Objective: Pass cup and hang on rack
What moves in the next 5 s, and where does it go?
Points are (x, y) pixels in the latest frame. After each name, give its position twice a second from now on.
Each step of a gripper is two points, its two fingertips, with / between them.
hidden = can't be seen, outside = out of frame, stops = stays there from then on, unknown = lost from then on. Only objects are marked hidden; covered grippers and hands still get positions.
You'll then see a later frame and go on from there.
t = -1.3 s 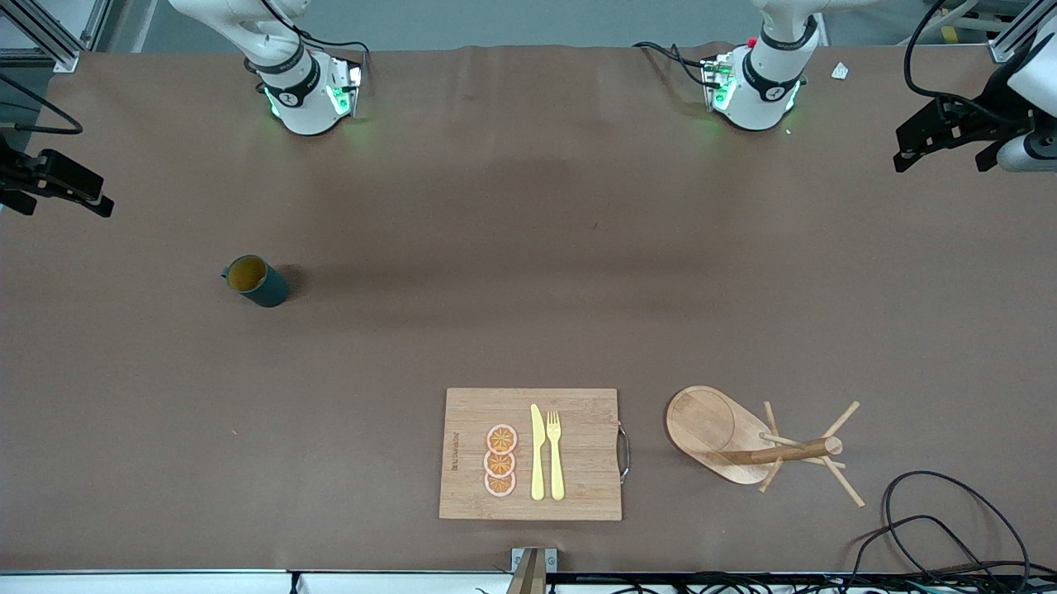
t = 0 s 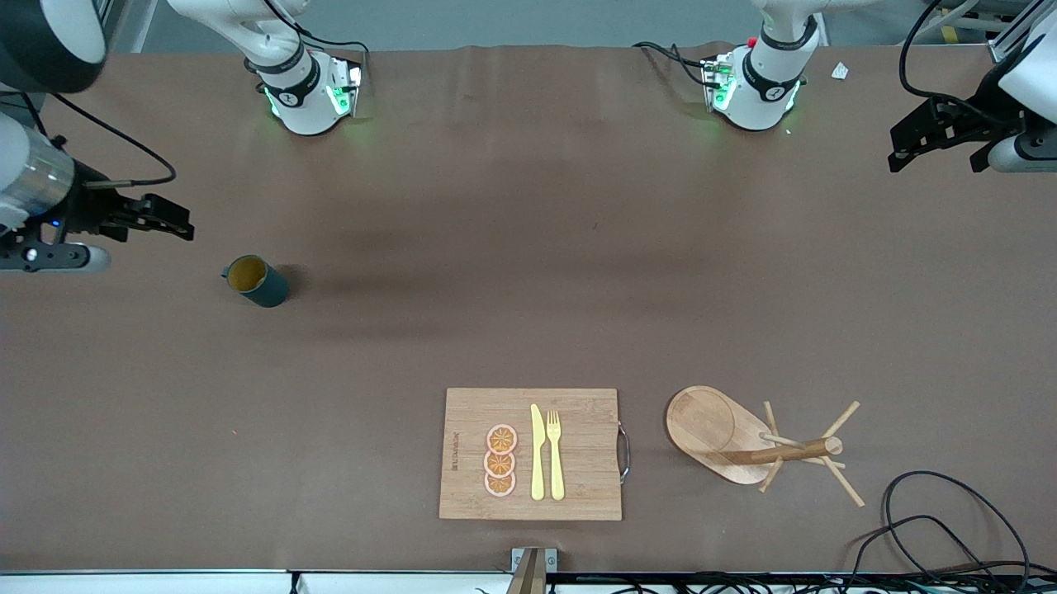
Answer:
dark teal cup: (258, 280) (258, 280) (258, 280) (258, 280) (258, 280) (258, 280) (258, 280) (258, 280) (262, 282) (292, 271) (374, 244)
robot's right gripper: (126, 233)/(187, 232) (175, 243)/(228, 243) (198, 260)/(246, 262) (218, 266)/(264, 268) (232, 267)/(276, 268) (246, 281)/(287, 282) (258, 283)/(286, 285) (264, 287)/(274, 288) (267, 288)/(270, 288) (294, 275)/(297, 275) (392, 243)/(394, 244)

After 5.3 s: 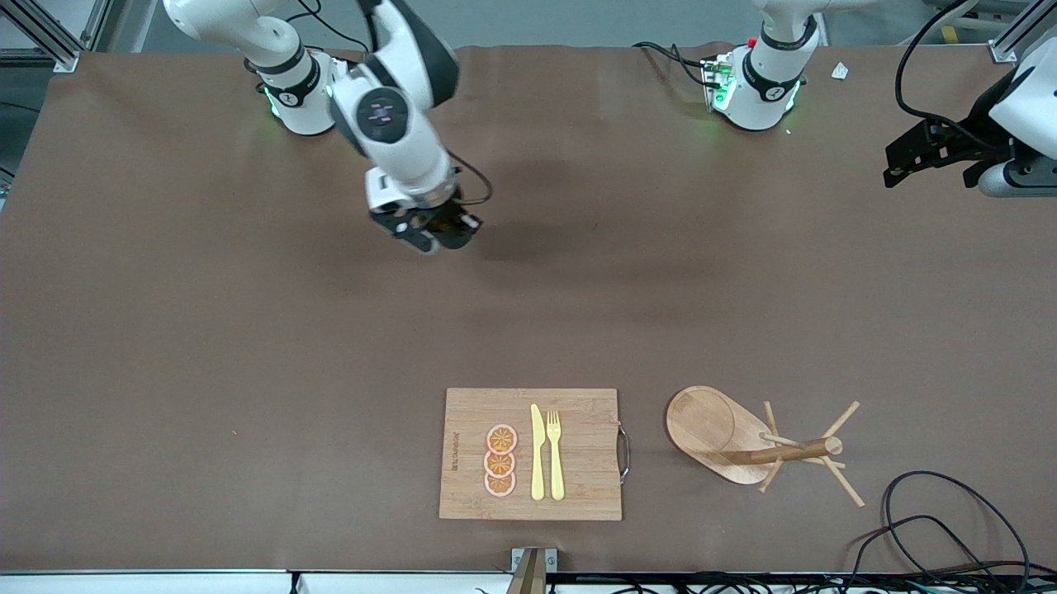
dark teal cup: (443, 226) (489, 218) (535, 210) (581, 201) (589, 219) (585, 237) (575, 246) (572, 253) stops
robot's left gripper: (889, 182)/(962, 182) (888, 182)/(961, 182) (883, 189)/(956, 190) (871, 208)/(941, 208) (881, 213)/(953, 213) (887, 213)/(960, 214) (886, 214)/(958, 215) (883, 216)/(954, 218) (883, 216)/(954, 218) (878, 216)/(949, 217) (796, 204)/(864, 197)
robot's right gripper: (460, 230)/(462, 231) (558, 224)/(560, 225) (577, 228)/(578, 230) (589, 222)/(590, 223) (597, 236)/(597, 238) (591, 254)/(592, 256) (577, 259)/(578, 261) (572, 267)/(573, 269) (569, 262)/(574, 276) (568, 249)/(580, 284) (557, 252)/(572, 294)

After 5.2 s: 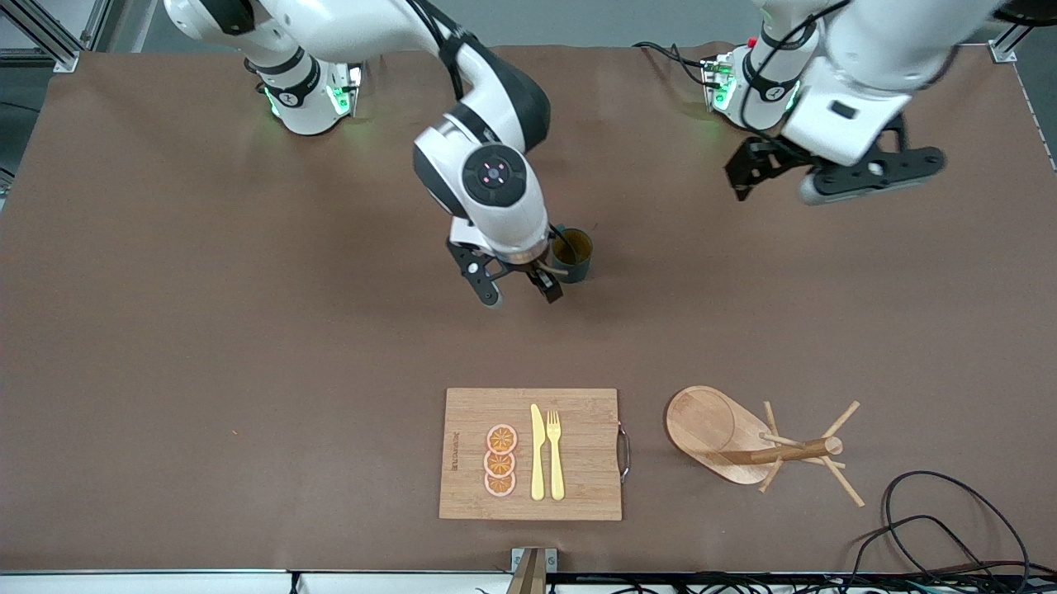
dark teal cup: (571, 256) (571, 256) (571, 256) (571, 256) (571, 256) (571, 256) (571, 256) (571, 256) (572, 258) (564, 266) (557, 282)
robot's left gripper: (745, 196)/(812, 183) (650, 191)/(706, 168) (597, 191)/(645, 165) (563, 198)/(604, 174) (542, 207)/(579, 186) (554, 227)/(584, 208) (549, 232)/(576, 214) (550, 237)/(572, 223) (552, 241)/(569, 230) (552, 247)/(560, 241) (528, 262)/(536, 255)
robot's right gripper: (522, 252)/(548, 293) (429, 253)/(479, 275) (303, 262)/(362, 272) (159, 261)/(222, 264) (73, 259)/(138, 260) (24, 253)/(92, 256) outside/(67, 254) outside/(66, 237) outside/(54, 226) outside/(44, 233) outside/(45, 232)

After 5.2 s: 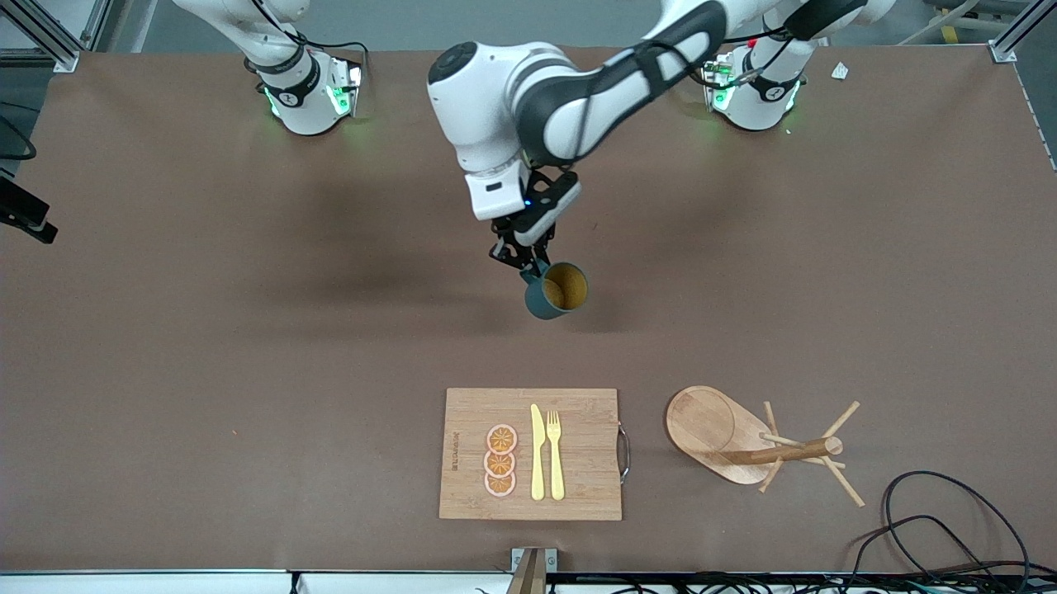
dark teal cup: (557, 290) (589, 307) (637, 350) (672, 382) (701, 409) (715, 416) (730, 425) (747, 430) (757, 431) (761, 432) (765, 434)
robot's left gripper: (536, 273)/(543, 265) (575, 289)/(581, 279) (643, 336)/(646, 323) (706, 381)/(705, 367) (725, 404)/(724, 390) (740, 411)/(739, 398) (757, 418)/(755, 405) (775, 423)/(773, 411) (786, 425)/(783, 412) stops
robot's right gripper: outside/(49, 236) outside/(56, 237) outside/(57, 236) outside/(67, 236) outside/(72, 232) stops

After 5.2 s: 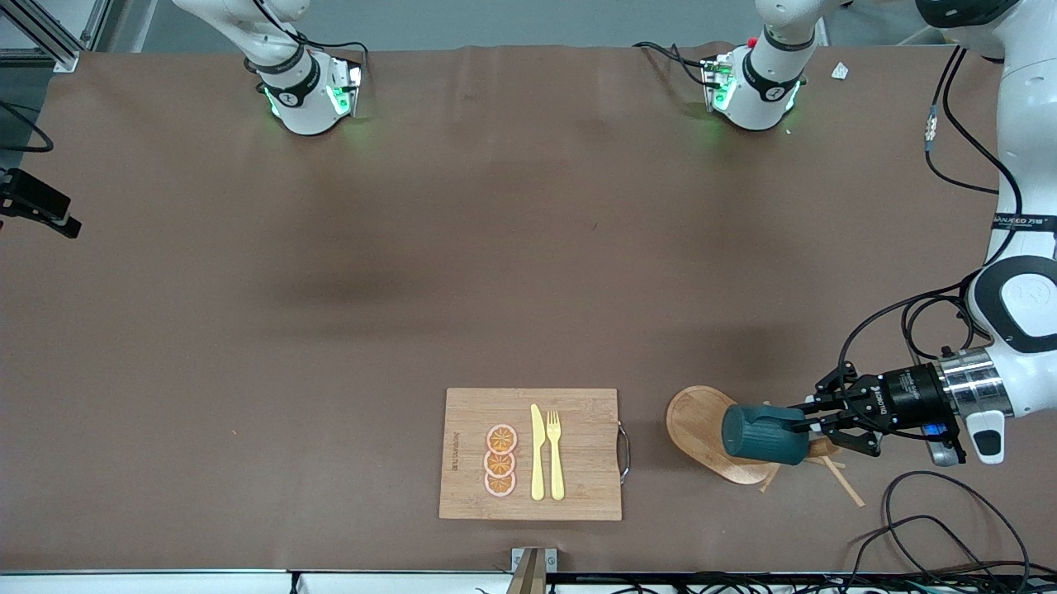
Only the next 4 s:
robot's left gripper: (794, 428)/(792, 415) (797, 430)/(794, 415) (808, 446)/(797, 397) (790, 403)/(808, 365) (859, 348)/(915, 336) (923, 283)/(997, 281) (901, 218)/(983, 218) (896, 183)/(971, 184) (892, 160)/(967, 160)

